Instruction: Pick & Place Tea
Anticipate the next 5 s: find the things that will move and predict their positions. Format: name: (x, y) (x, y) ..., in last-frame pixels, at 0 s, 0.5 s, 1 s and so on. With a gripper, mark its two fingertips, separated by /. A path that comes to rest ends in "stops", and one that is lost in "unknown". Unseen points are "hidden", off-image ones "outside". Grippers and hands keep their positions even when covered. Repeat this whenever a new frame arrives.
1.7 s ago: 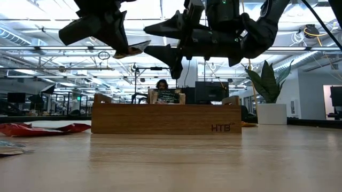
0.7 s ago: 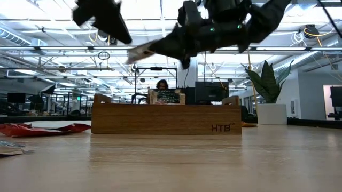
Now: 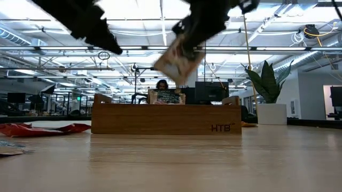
vanilla cinnamon apple tea packet: (179, 60) (175, 81) (170, 99) (162, 100) (157, 100) (159, 102) (162, 106) stops
robot's left gripper: (122, 54)/(123, 54) (123, 61)/(123, 62) (123, 61)/(123, 62) (123, 61)/(123, 62) (123, 61)/(123, 62) (123, 61)/(123, 62) (124, 62)/(124, 63) (124, 62)/(125, 63) (122, 66)/(122, 66) (97, 62)/(91, 63) (13, 103)/outside
robot's right gripper: (184, 52)/(184, 52) (177, 77)/(177, 77) (170, 94)/(169, 94) (145, 79)/(143, 78) (145, 52)/(144, 52) (152, 102)/(152, 102) (164, 112)/(164, 112) (161, 114)/(161, 114) (152, 95)/(152, 95) (151, 68)/(151, 64) (147, 61)/(148, 56)

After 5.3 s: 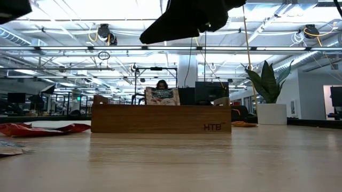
vanilla cinnamon apple tea packet: (6, 149) (6, 149) (11, 143) (40, 120) (81, 88) (121, 56) (126, 37) (114, 23) (115, 16) (126, 37) (135, 44)
robot's left gripper: outside outside outside (60, 67)/(59, 68) (109, 49)/(108, 50) (113, 52)/(112, 53) (119, 59)/(118, 60) (101, 26)/(99, 27) (104, 26)/(104, 27) (116, 44)/(116, 45) (123, 50)/(123, 50)
robot's right gripper: (140, 41)/(142, 39) (138, 38)/(144, 41) (138, 37)/(144, 41) (132, 40)/(141, 54) (138, 29)/(140, 52) (138, 22)/(139, 45) (140, 44)/(140, 44) (159, 31)/(159, 31) (156, 35)/(156, 35) (142, 20)/(144, 43) (143, 30)/(145, 48)

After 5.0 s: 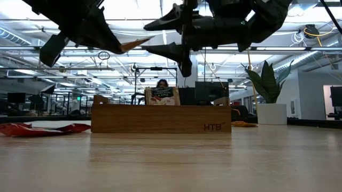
vanilla cinnamon apple tea packet: (135, 44) (139, 46) (139, 39) (139, 51) (156, 26) (164, 80) (164, 100) (165, 103) (176, 99) (187, 95) (192, 93)
wooden tea box: (161, 117) (161, 117) (161, 117) (161, 117) (161, 117) (161, 117) (161, 117) (165, 118) (178, 119) (191, 119) (196, 119)
robot's left gripper: (123, 50)/(123, 50) (125, 50)/(124, 50) (131, 45)/(129, 49) (131, 21)/(129, 25) outside (126, 15)/(122, 13) stops
robot's right gripper: (143, 30)/(145, 48) (145, 44)/(145, 45) (143, 32)/(143, 32) (145, 41)/(145, 41) (160, 20)/(160, 20) (165, 64)/(165, 64) (165, 91)/(165, 91) (176, 103)/(176, 103) (195, 104)/(195, 104) (198, 82)/(198, 82) (191, 82)/(191, 82)

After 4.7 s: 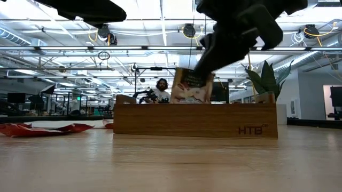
robot's left gripper: (128, 16)/(124, 13) (128, 16)/(124, 13) (128, 16)/(124, 13) (124, 3)/outside outside outside (110, 0)/outside stops
robot's right gripper: (192, 76)/(192, 76) (189, 86)/(189, 86) (183, 69)/(182, 71) (143, 63)/(147, 65) (136, 104)/(138, 104) (129, 100)/(131, 101) (136, 72)/(137, 75) (224, 91)/(226, 89) (240, 126)/(245, 122) (252, 136)/(253, 134) (229, 87)/(229, 87)

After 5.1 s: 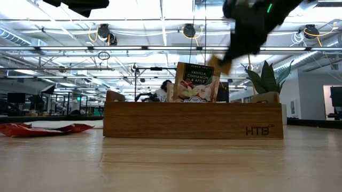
vanilla cinnamon apple tea packet: (196, 90) (196, 90) (196, 90) (184, 88) (196, 87) (200, 87) stops
yellow mango tea packet: (219, 66) (218, 16) (198, 46) (180, 42) (181, 34) (182, 33) (182, 33) (182, 33) (182, 33) (181, 31) (182, 23)
robot's left gripper: (111, 2)/outside outside outside (160, 38)/(162, 26) (161, 49)/(165, 35) (170, 33)/(173, 16) (181, 36)/(184, 24) (182, 28)/(182, 28) (180, 35)/(181, 25) (180, 32)/(180, 27) (180, 21)/(180, 21)
robot's right gripper: (218, 65)/(218, 65) (219, 12)/(218, 12) (199, 58)/(199, 58) (180, 52)/(180, 52) (187, 43)/(187, 43) (185, 43)/(185, 43) (185, 43)/(185, 43) (184, 43)/(184, 43) (185, 43)/(185, 43) (183, 43)/(183, 43) (202, 18)/(204, 17)

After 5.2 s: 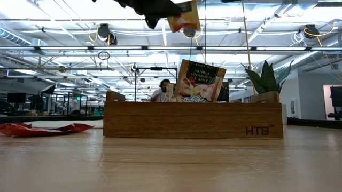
vanilla cinnamon apple tea packet: (200, 87) (200, 87) (200, 87) (198, 87) (195, 87) (193, 88) (192, 88) stops
yellow mango tea packet: (183, 17) (224, 26) (230, 89) (230, 98) (229, 107) stops
robot's left gripper: (181, 12)/(180, 12) (217, 20)/(217, 20) (224, 79)/(224, 79) (221, 86)/(221, 86) (221, 85)/(223, 84) (217, 41)/(218, 38) (187, 27)/(183, 21) (193, 59)/(193, 56) (187, 62)/(186, 59) (185, 76)/(185, 74) (180, 81)/(180, 81)
robot's right gripper: (222, 1)/(224, 1) (250, 28)/(251, 28) (248, 28)/(248, 28) (246, 30)/(246, 30) (244, 29)/(244, 29) (244, 29)/(244, 29) (241, 31)/(241, 31) stops

